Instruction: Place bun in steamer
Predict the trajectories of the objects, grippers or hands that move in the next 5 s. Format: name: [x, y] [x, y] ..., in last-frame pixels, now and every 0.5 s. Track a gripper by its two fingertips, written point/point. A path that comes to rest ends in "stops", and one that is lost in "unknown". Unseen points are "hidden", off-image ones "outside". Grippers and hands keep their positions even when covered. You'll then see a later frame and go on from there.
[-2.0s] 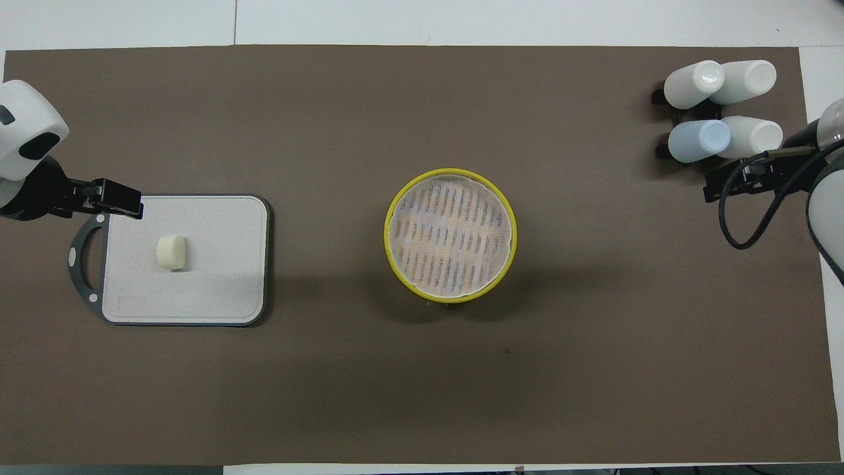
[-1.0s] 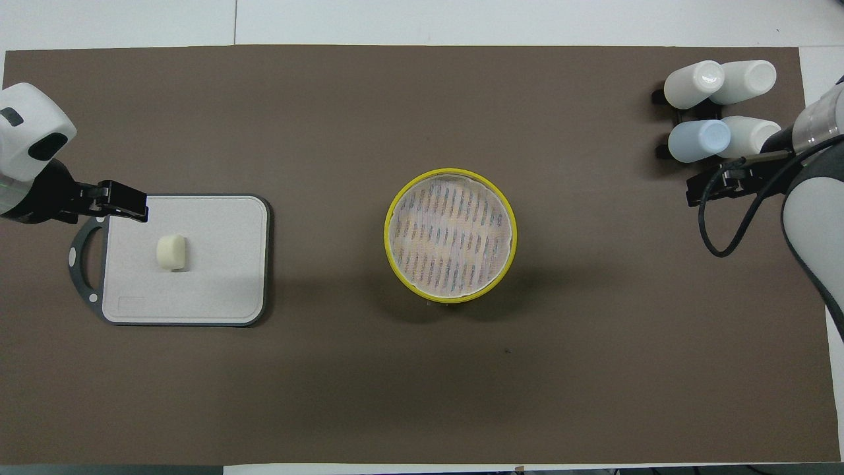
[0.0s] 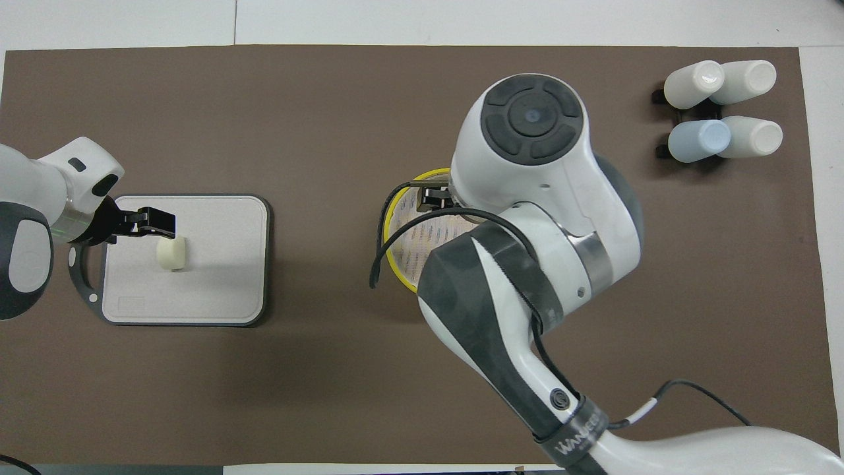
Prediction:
small white bun: [171, 252] [171, 252] [171, 252] [171, 252] [171, 252] [172, 252] [174, 252] [175, 250] [190, 237] [256, 227] hidden
translucent yellow-rimmed steamer lid: [450, 235] [450, 235] [450, 235] [450, 235] [452, 236] [467, 231] [540, 184] [651, 145] [678, 148] stops
robot's left gripper: [168, 231]/[113, 237] [171, 239]/[120, 247] [181, 244]/[132, 252] [187, 249]/[139, 256] [191, 252]/[143, 259] [189, 254]/[151, 259] [184, 255]/[160, 259] [181, 252]/[160, 256] [195, 236]/[172, 241] [283, 224]/[260, 233] [407, 236]/[385, 247]
robot's right gripper: [499, 214]/[440, 211] [423, 224]/[368, 220] [408, 227]/[355, 224] [412, 235]/[364, 231] [392, 237]/[385, 237] [391, 236]/[386, 236] [472, 189]/[466, 189] [580, 151]/[574, 152] [601, 153]/[595, 154] stops

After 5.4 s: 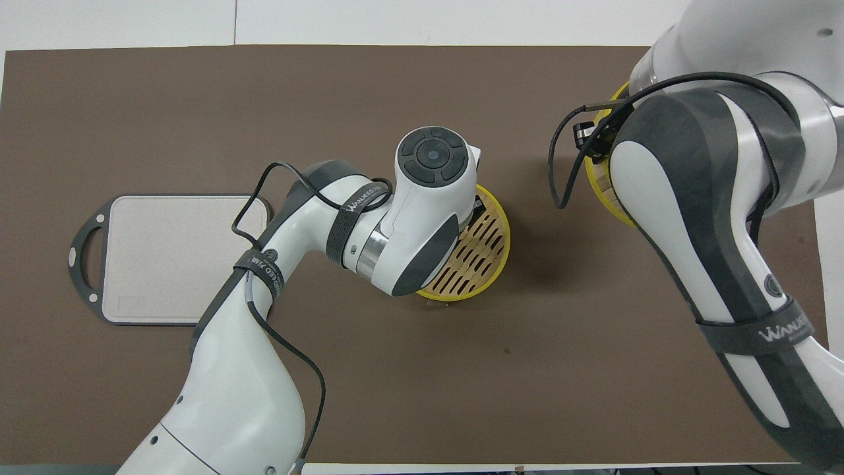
translucent yellow-rimmed steamer lid: [679, 153] [679, 153] [680, 152] [664, 151] [645, 150] hidden [480, 224] [459, 218] [452, 220] [449, 227] [446, 235]
robot's left gripper: [453, 229]/[434, 240] [454, 230]/[434, 240] [457, 245]/[435, 255] [461, 224]/[419, 248] [384, 176]/[340, 209] [256, 176]/[202, 203] [205, 191]/[147, 213] [167, 194]/[108, 213] [148, 204]/[88, 220] [142, 222]/[81, 235] [137, 222]/[74, 231]
robot's right gripper: [601, 157]/[595, 158] [601, 158]/[596, 158] [603, 158]/[597, 159] [604, 155]/[598, 155] [569, 158]/[563, 158] [479, 187]/[473, 187] [414, 219]/[409, 218] [394, 208]/[389, 207] [393, 210]/[388, 210] [389, 219]/[384, 218] [384, 229]/[379, 228]

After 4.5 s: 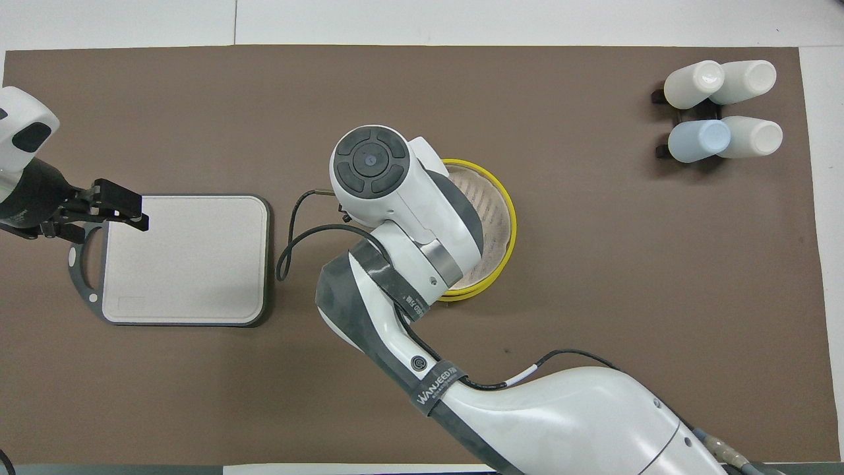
robot's left gripper: [142, 223]/[81, 235] [137, 221]/[74, 229] [131, 214]/[68, 220] [122, 227]/[56, 233] [124, 226]/[58, 232] [124, 225]/[58, 230] [124, 224]/[58, 230] [119, 210]/[52, 216] [117, 210]/[49, 215] stops
robot's right gripper: [387, 220]/[383, 219] [385, 230]/[380, 229] [389, 229]/[385, 228] [390, 228]/[385, 227] [401, 230]/[371, 225] [469, 192]/[409, 188] [660, 165]/[596, 179] [765, 201]/[696, 203] [776, 199]/[708, 200] stops

